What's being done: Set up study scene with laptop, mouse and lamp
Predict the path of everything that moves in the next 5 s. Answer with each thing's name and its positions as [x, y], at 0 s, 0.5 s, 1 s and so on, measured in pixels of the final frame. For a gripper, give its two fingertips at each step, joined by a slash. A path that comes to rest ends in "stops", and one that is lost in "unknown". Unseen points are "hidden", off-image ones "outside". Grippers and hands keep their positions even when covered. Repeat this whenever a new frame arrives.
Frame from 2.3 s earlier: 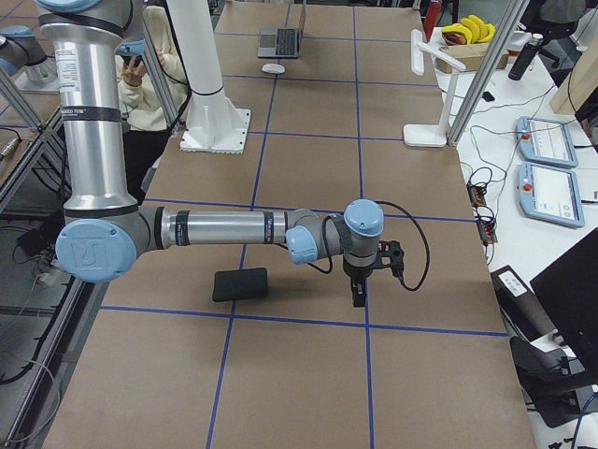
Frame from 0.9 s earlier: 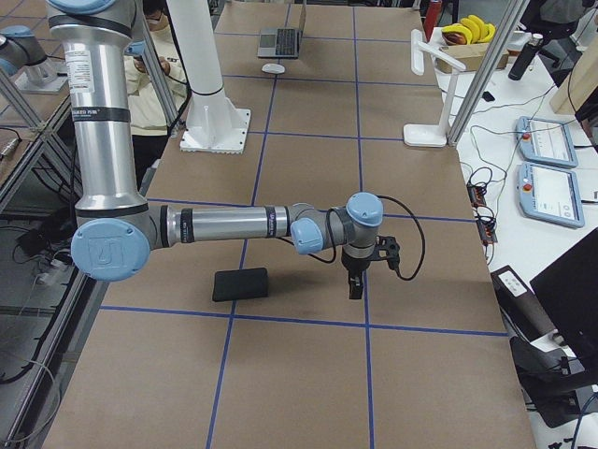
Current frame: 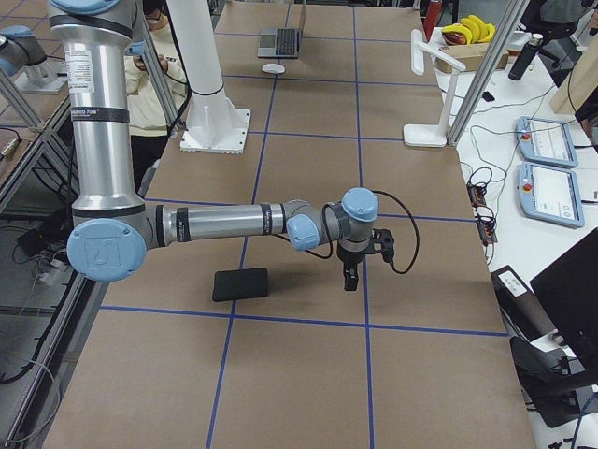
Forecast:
grey laptop: [282, 40] [282, 40] [282, 40] [282, 40] [282, 40] [283, 40] [291, 43] [299, 45] [312, 48] [328, 49] [337, 56]
robot's left gripper: outside outside [297, 5]/[313, 7] [296, 14]/[312, 16] [296, 18]/[309, 20] [303, 21]/[304, 21] [303, 21]/[304, 21] [310, 20]/[311, 20] [328, 18]/[329, 18] [344, 14]/[345, 14] [358, 11]/[359, 11]
robot's right gripper: [345, 262]/[348, 289] [344, 261]/[347, 288] [341, 260]/[345, 287] [339, 259]/[343, 286] [339, 259]/[342, 286] [338, 259]/[341, 286] [338, 259]/[341, 285] [337, 259]/[340, 285] [336, 260]/[339, 287] [334, 261]/[337, 287] [329, 263]/[330, 290]

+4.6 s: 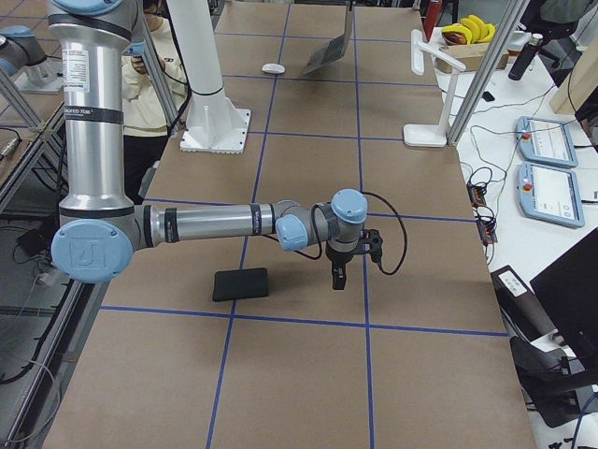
grey laptop: [331, 50] [338, 57] [345, 64] [349, 83] [351, 99] [355, 106] [360, 109] [365, 114] [371, 119] [373, 122] [374, 125]
robot's left gripper: [346, 13]/[348, 13] [359, 12]/[360, 12] [367, 23]/[368, 23] [368, 39]/[370, 39] [368, 61]/[369, 61] [375, 68]/[376, 68] [385, 76]/[386, 75] [389, 85]/[390, 84] [385, 95]/[386, 95] [387, 100]/[389, 99] [391, 100]/[392, 99]
robot's right gripper: [334, 261]/[336, 287] [328, 264]/[329, 291] [324, 267]/[325, 294] [323, 268]/[324, 296] [321, 269]/[322, 296] [320, 270]/[320, 297] [319, 270]/[319, 297] [318, 270]/[318, 298] stops

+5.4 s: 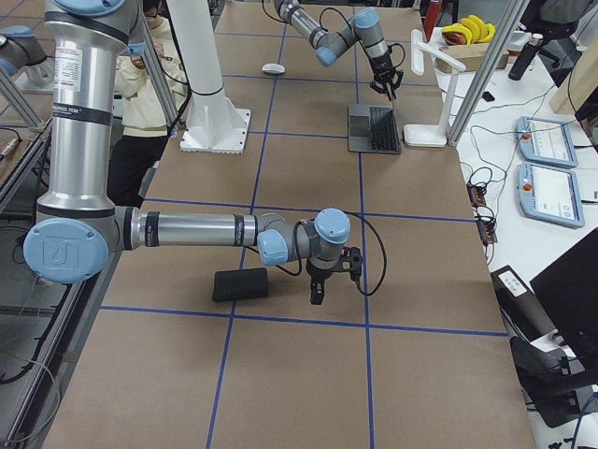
robot's left gripper: [390, 100]/[395, 98] [383, 91]/[393, 87] [366, 72]/[376, 68] [349, 59]/[357, 58] [347, 43]/[352, 46] [346, 27]/[348, 30] stops
robot's right gripper: [314, 273]/[314, 301] [314, 273]/[315, 301] [316, 273]/[317, 300] [315, 274]/[316, 302] [317, 274]/[317, 302] [306, 272]/[304, 300] [274, 274]/[273, 302] [264, 276]/[263, 304] [262, 270]/[261, 298] [262, 267]/[262, 295] [262, 268]/[261, 290]

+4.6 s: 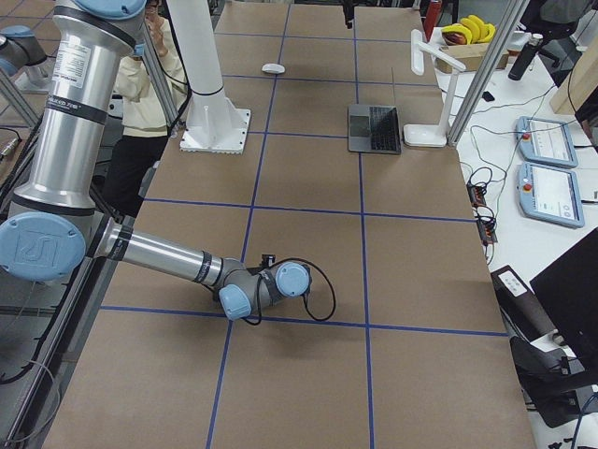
black mouse pad: [240, 284] [240, 281] [242, 277] [258, 258] [274, 239] [296, 214] [322, 186] [334, 168] [344, 153] [355, 150] [365, 152]
robot's right gripper: [263, 267]/[262, 294] [262, 269]/[261, 289] [261, 279]/[261, 279] [266, 270]/[266, 270] [289, 233]/[289, 234] [316, 197]/[316, 198] [341, 171]/[341, 171] [353, 154]/[352, 154] [363, 139]/[363, 140] [375, 132]/[375, 132] [388, 121]/[388, 121]

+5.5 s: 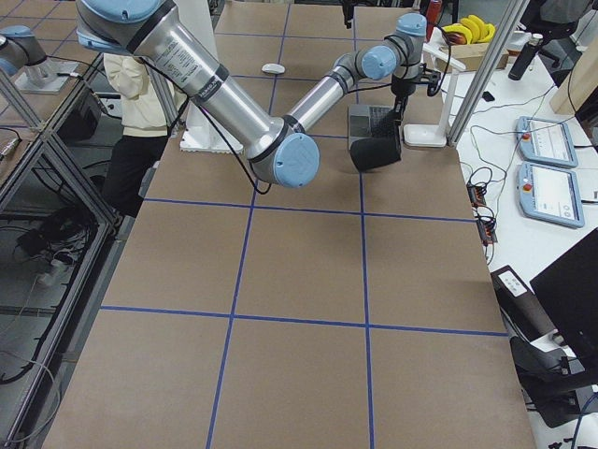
black mouse pad: [376, 153] [373, 163] [371, 171] stops
robot's left gripper: [345, 26]/[347, 29] [345, 25]/[347, 29] [342, 25]/[345, 29] [331, 23]/[336, 30] [319, 33]/[322, 40] [309, 40]/[310, 49] [299, 50]/[299, 59] [285, 61]/[283, 70] [277, 62]/[274, 70] [273, 63]/[270, 72] [273, 65]/[270, 74]
robot's right gripper: [398, 123]/[397, 125] [403, 117]/[398, 132] [393, 132]/[390, 149] [376, 143]/[373, 160] [356, 163]/[355, 181] [338, 200]/[342, 220] [332, 229]/[340, 251] [324, 245]/[335, 269] [315, 259]/[324, 285] stops

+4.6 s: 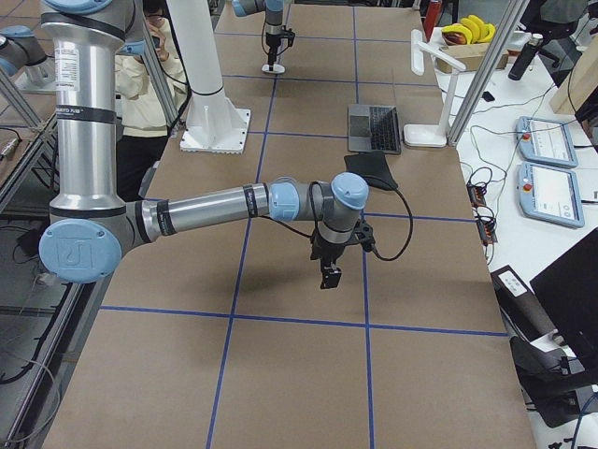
white computer mouse: [273, 68] [273, 68] [273, 68] [277, 71] [286, 76] [303, 84] [321, 92] [332, 109] [344, 126] [351, 139] [354, 144]
robot's left gripper: [273, 64]/[270, 73] [273, 65]/[270, 74] [272, 68]/[270, 74] [273, 71]/[270, 77] [290, 76]/[288, 79] [306, 81]/[305, 85] [319, 92]/[319, 97] [331, 107]/[333, 112] [342, 128]/[345, 134] [351, 139]/[354, 144] [349, 147]/[352, 153]
robot's right gripper: [314, 261]/[324, 288] [314, 261]/[324, 288] [314, 262]/[324, 288] [315, 261]/[325, 288] [315, 263]/[325, 289] [318, 263]/[328, 289] [319, 266]/[329, 292] [319, 266]/[331, 292] [328, 261]/[338, 286] [332, 264]/[343, 288] [333, 263]/[344, 287]

